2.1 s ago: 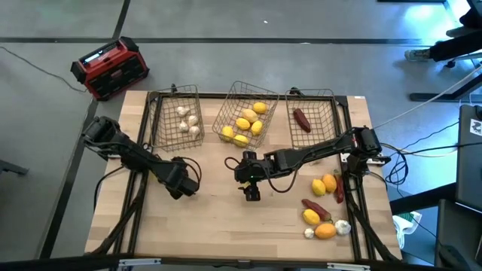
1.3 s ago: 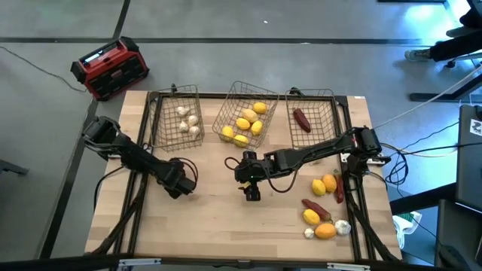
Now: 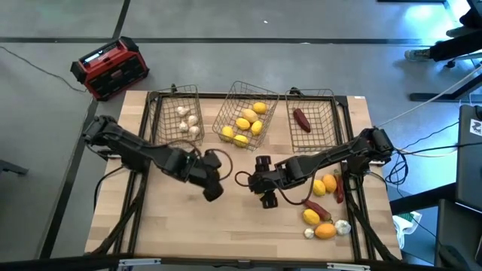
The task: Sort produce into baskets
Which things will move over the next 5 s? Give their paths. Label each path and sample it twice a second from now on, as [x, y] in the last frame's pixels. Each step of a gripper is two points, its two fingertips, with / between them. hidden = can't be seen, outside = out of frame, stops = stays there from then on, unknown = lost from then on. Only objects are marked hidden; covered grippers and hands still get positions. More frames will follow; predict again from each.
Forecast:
robot's left gripper: [213, 171]/[218, 179] [231, 137]/[236, 146] [240, 115]/[246, 122] [238, 112]/[244, 118] [236, 113]/[243, 119] [236, 113]/[245, 121] [238, 124]/[246, 135] [229, 156]/[236, 169] [227, 162]/[235, 174] [227, 158]/[235, 170] [227, 158]/[235, 170]
robot's right gripper: [256, 192]/[254, 176] [263, 193]/[261, 177] [267, 191]/[266, 175] [266, 189]/[265, 174] [264, 189]/[264, 173] [264, 189]/[264, 173] [258, 191]/[258, 175] [246, 193]/[246, 177] [275, 199]/[275, 183] [321, 207]/[322, 191] [325, 217]/[326, 201]

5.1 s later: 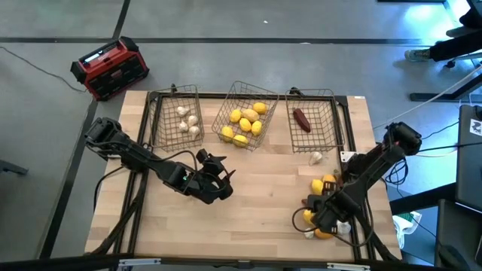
red sweet potato: [316, 210] [316, 209] [314, 207] [311, 204] [301, 195] [299, 154] [302, 129] [302, 122] stops
robot's right gripper: [324, 218]/[326, 203] [321, 219]/[323, 204] [319, 211]/[321, 198] [316, 206]/[316, 199] [303, 196]/[302, 189] [297, 161]/[297, 154] [302, 121]/[306, 115] [304, 120]/[309, 116] [300, 126]/[304, 123] [301, 126]/[305, 123] [300, 127]/[309, 119]

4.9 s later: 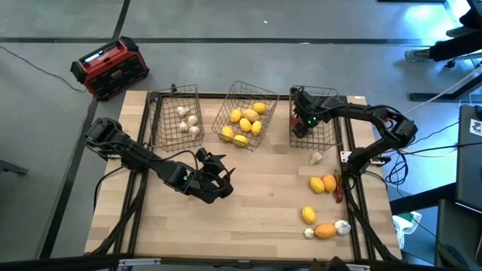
robot's right gripper: [300, 128]/[308, 121] [303, 119]/[312, 111] [307, 142]/[313, 132] [305, 171]/[308, 158] [302, 207]/[302, 193] [308, 232]/[312, 219] [308, 239]/[313, 227] [309, 237]/[314, 225] [307, 239]/[312, 226] [308, 239]/[312, 227] [307, 235]/[309, 228]

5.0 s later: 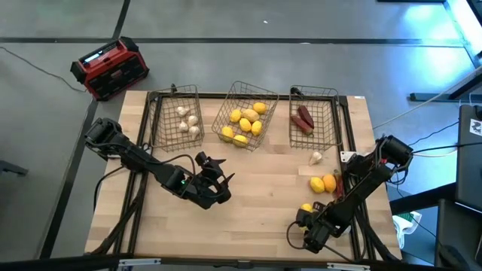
small white garlic bulb: hidden hidden hidden [265, 199] [260, 196] [249, 189] [246, 187] [245, 186] [244, 185] [238, 183] [208, 156]
robot's left gripper: [226, 161]/[234, 174] [226, 161]/[235, 174] [229, 173]/[236, 186] [238, 178]/[242, 194] [241, 189]/[242, 201] [246, 187]/[245, 198] [247, 182]/[246, 192] [247, 184]/[246, 191] [247, 184]/[246, 190] [240, 182]/[240, 189] [210, 155]/[213, 161]
robot's right gripper: [307, 235]/[309, 228] [298, 234]/[300, 227] [278, 211]/[279, 204] [264, 202]/[264, 195] [259, 200]/[259, 192] [247, 191]/[246, 184] [242, 191]/[242, 183] [242, 191]/[242, 184] [242, 194]/[242, 181] [262, 209]/[262, 195] [267, 199]/[270, 187]

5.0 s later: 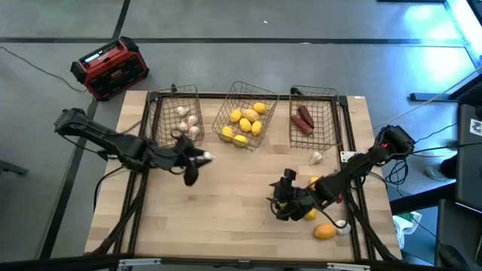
small white garlic bulb: [208, 156] hidden hidden hidden hidden hidden hidden [177, 133] stops
robot's left gripper: [210, 155]/[213, 161] [180, 129]/[185, 133] [184, 126]/[190, 129] [180, 123]/[185, 126] [179, 126]/[184, 130] [177, 124]/[185, 130] [189, 120]/[196, 126] [215, 145]/[218, 155] [227, 171]/[229, 181] [233, 179]/[234, 190] [234, 179]/[236, 190]
robot's right gripper: [267, 199]/[270, 187] [265, 196]/[269, 184] [265, 195]/[268, 184] [265, 196]/[268, 184] [265, 195]/[268, 184] [265, 195]/[268, 184] [265, 195]/[268, 184] [269, 192]/[273, 181] [283, 208]/[284, 196] [302, 220]/[304, 208] [307, 219]/[311, 207]

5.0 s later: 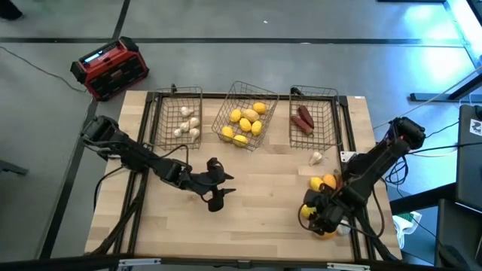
yellow lemon: [308, 212] [307, 212] [304, 209] [292, 203] [274, 193] [261, 194] [256, 193] [255, 193] [253, 191] [245, 171] [236, 138]
robot's left gripper: [234, 179]/[236, 190] [234, 179]/[235, 190] [234, 179]/[235, 190] [234, 179]/[236, 189] [238, 177]/[242, 189] [252, 188]/[252, 202] [256, 186]/[256, 200] [259, 188]/[258, 199] [259, 188]/[258, 199] [248, 169]/[249, 179] [238, 131]/[242, 139]
robot's right gripper: [307, 219]/[311, 207] [308, 220]/[314, 206] [305, 216]/[308, 207] [291, 211]/[294, 202] [272, 200]/[275, 191] [257, 202]/[260, 192] [252, 199]/[254, 189] [250, 200]/[252, 190] [250, 203]/[252, 189] stops

